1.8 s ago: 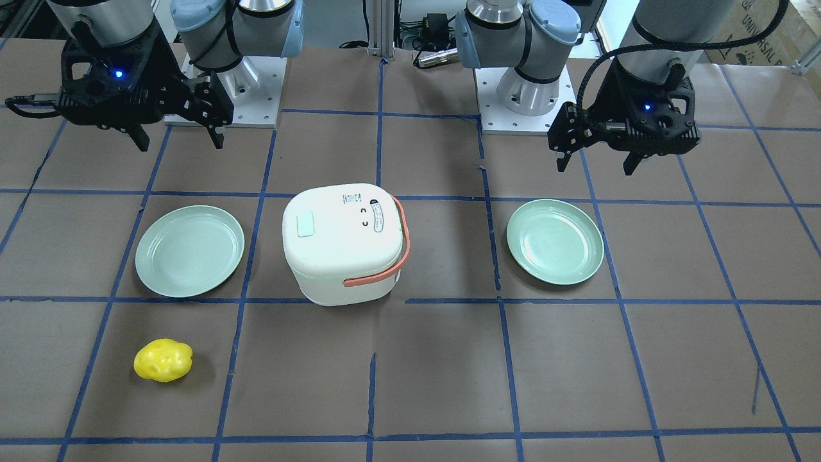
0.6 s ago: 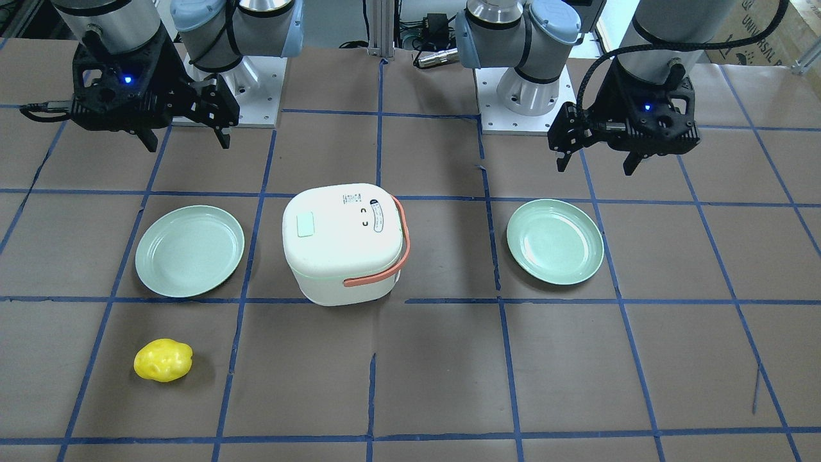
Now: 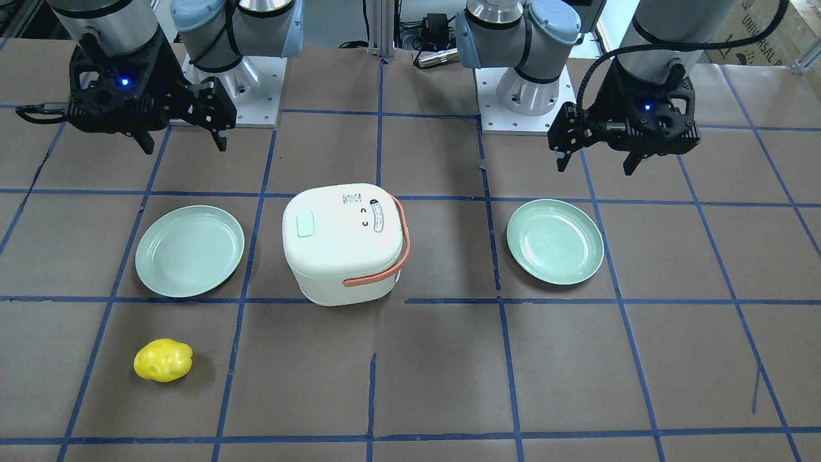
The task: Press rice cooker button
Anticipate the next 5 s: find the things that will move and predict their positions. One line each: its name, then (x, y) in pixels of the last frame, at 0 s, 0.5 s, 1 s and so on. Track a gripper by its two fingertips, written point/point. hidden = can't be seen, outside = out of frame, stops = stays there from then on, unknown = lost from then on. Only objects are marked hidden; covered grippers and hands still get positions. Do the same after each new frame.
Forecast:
robot's right gripper: (221, 148)/(154, 150) (218, 152)/(161, 153) (206, 156)/(185, 156) (215, 171)/(215, 171) (270, 211)/(270, 211) (300, 227)/(300, 227) stops

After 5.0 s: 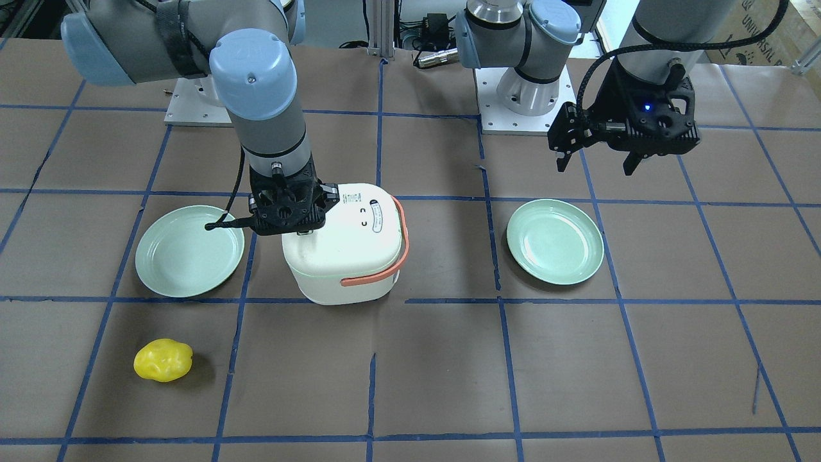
robot's right gripper: (302, 229)/(302, 229) (303, 229)/(302, 229) (295, 218)/(291, 218) (251, 173)/(211, 175) (232, 146)/(158, 147) (223, 165)/(151, 164) (220, 172)/(149, 170) stops

